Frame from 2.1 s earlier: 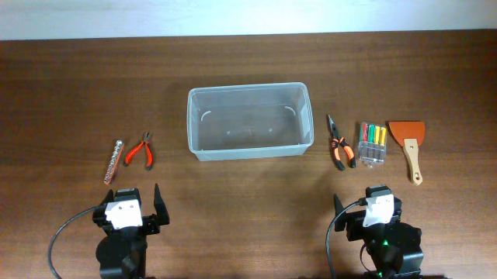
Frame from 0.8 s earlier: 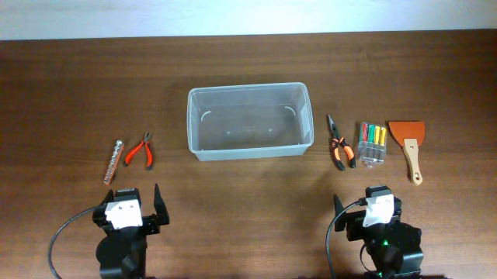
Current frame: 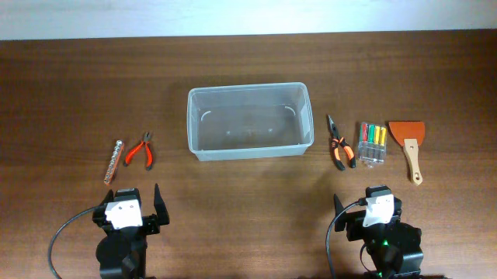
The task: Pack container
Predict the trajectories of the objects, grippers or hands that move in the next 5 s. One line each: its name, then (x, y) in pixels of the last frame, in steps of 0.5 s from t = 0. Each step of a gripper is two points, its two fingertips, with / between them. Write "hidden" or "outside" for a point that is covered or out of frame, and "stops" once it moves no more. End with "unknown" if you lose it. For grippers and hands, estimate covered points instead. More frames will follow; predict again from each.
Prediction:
orange scraper with wooden handle: (409, 148) (409, 148) (409, 148) hidden (409, 148) (409, 148) (409, 148) (409, 148) (409, 148) (404, 137) (376, 90)
robot's left gripper: (113, 190)/(156, 186) (121, 187)/(163, 186) (112, 162)/(156, 160) (110, 114)/(153, 113) (116, 120)/(157, 119) stops
robot's right gripper: (336, 196)/(374, 189) (329, 197)/(366, 186) (343, 172)/(385, 163) (367, 126)/(412, 113) (399, 128)/(443, 124) (409, 145)/(448, 147) (398, 150)/(430, 153) (398, 151)/(421, 153) (403, 150)/(416, 151) (403, 151)/(415, 152) (419, 112)/(425, 112)

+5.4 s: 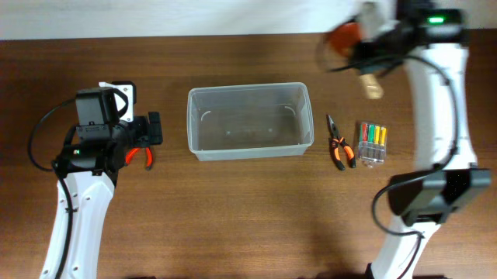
orange scraper with wooden handle: (356, 56) (319, 76) (292, 97) (265, 119) stops
robot's right gripper: (341, 62)/(347, 59) (260, 119)/(260, 112) (265, 121)/(264, 107) (288, 93)/(304, 68) (413, 88)/(432, 91) (371, 133)/(402, 143) (355, 132)/(386, 138) (361, 136)/(394, 143) (359, 141)/(386, 148) (361, 141)/(383, 147) (364, 133)/(384, 138)

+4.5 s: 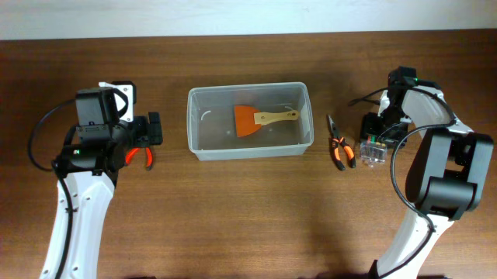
clear case of coloured screwdrivers: (374, 143) (377, 137) (306, 88) (273, 120) (275, 126) (277, 132) stops
robot's right gripper: (361, 141)/(383, 147) (365, 130)/(385, 135) (296, 94)/(315, 82) (270, 125)/(274, 107) (272, 141)/(277, 119) (292, 92)/(320, 70) (353, 111)/(382, 109) (345, 145)/(369, 144) (344, 150)/(364, 149) (348, 152)/(360, 151) (348, 153)/(354, 152)

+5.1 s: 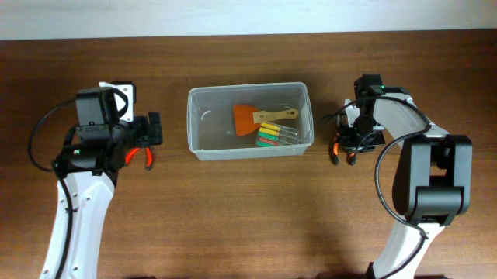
orange and black long-nose pliers: (342, 139) (348, 136) (339, 87) (268, 104) (233, 143) stops
robot's left gripper: (117, 120)/(157, 119) (117, 120)/(157, 119) (117, 120)/(157, 119) (117, 120)/(157, 119) (117, 120)/(157, 119) (117, 120)/(157, 119) (129, 127)/(168, 126) (118, 164)/(153, 155) (124, 159)/(156, 150) (137, 150)/(167, 143) (142, 154)/(161, 149)
robot's right gripper: (349, 153)/(353, 153) (355, 158)/(356, 158) (346, 95)/(346, 95) (252, 105)/(252, 105) (247, 136)/(246, 124) (262, 107)/(269, 92) (392, 75)/(417, 74) (399, 95)/(434, 103) stops

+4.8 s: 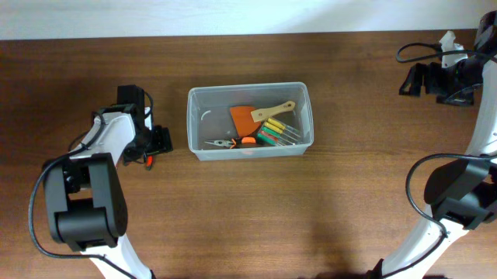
small red cutting pliers: (141, 152) (142, 151) (142, 134) (142, 91) hidden hidden (223, 118) stops
robot's left gripper: (140, 155)/(165, 148) (146, 154)/(156, 152) (150, 153)/(151, 153) (151, 97)/(152, 97) (241, 89)/(242, 90) (229, 115)/(229, 116) (207, 112)/(225, 138) (166, 78)/(201, 98) (105, 127)/(139, 130) (91, 145)/(123, 147) (99, 146)/(125, 149)

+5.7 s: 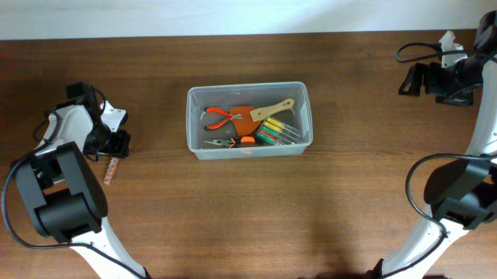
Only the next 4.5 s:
orange rail of metal sockets: (113, 162) (113, 162) (112, 163) (118, 132) (171, 115) (235, 120) (231, 127) stops
robot's left gripper: (105, 151)/(125, 153) (108, 151)/(122, 153) (113, 152)/(117, 152) (117, 133)/(121, 134) (215, 83)/(217, 87) (246, 124)/(246, 128) (237, 86)/(250, 118) (133, 41)/(181, 60) (69, 55)/(122, 61) (68, 55)/(122, 61)
robot's right gripper: (399, 92)/(434, 99) (400, 92)/(434, 99) (399, 92)/(434, 99) (399, 92)/(434, 99) (399, 92)/(434, 99) (399, 92)/(434, 99) (399, 92)/(434, 99) (399, 92)/(434, 99) (373, 81)/(412, 80) (361, 116)/(413, 88)

